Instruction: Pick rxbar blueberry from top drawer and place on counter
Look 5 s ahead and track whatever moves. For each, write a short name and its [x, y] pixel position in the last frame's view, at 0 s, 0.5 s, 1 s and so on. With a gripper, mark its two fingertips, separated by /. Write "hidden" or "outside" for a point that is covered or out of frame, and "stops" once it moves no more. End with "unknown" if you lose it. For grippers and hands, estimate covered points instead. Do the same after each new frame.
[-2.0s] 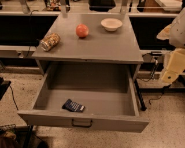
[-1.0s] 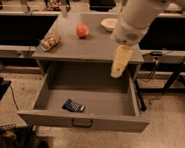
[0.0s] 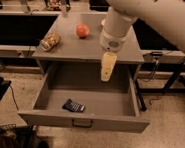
robot gripper with yellow fingers: [105, 80]/[103, 47] [98, 88]/[98, 59] [92, 92]/[93, 67] [85, 96]/[87, 73] [78, 103]/[80, 81] [78, 103]/[80, 81] [75, 102]/[78, 81] [71, 103]/[75, 83] [69, 106]/[73, 86] [67, 109]/[71, 90] [65, 113]/[69, 94]

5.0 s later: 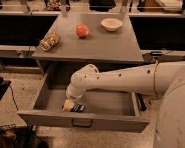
dark blue rxbar packet: [73, 106] [73, 106] [73, 106] [73, 106] [73, 106] [75, 105] [80, 104] [84, 101] stops
robot gripper with yellow fingers: [65, 113]/[69, 94] [64, 114]/[68, 96] [62, 115]/[66, 97] [63, 112]/[66, 98] [63, 105]/[64, 101] [64, 103]/[65, 100] [69, 98]/[69, 96] [72, 89]/[72, 87] [75, 91]/[75, 89] [78, 96]/[78, 93] [77, 104]/[81, 92]

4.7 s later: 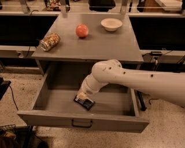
dark blue rxbar packet: [84, 101] [84, 101] [84, 102] [84, 102] [84, 102] [83, 103] [83, 103] [83, 100] [81, 88] [80, 74] [86, 63]
robot gripper with yellow fingers: [78, 97]/[79, 94] [77, 108]/[83, 91] [78, 113]/[86, 91] [80, 114]/[86, 95] [81, 112]/[86, 97] [81, 109]/[85, 99] [82, 108]/[85, 99] [81, 106]/[84, 96] [79, 94]/[82, 83] [79, 80]/[80, 68] [84, 68]/[86, 58]

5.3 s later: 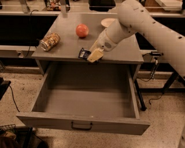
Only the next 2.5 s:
dark blue rxbar packet: [90, 56] [99, 52] [105, 49] [108, 48] [109, 50] [109, 50]
robot gripper with yellow fingers: [89, 60]/[91, 51] [96, 56]/[98, 47] [101, 53]/[104, 45] [103, 51]/[106, 43] [102, 50]/[107, 40] [100, 50]/[109, 36]

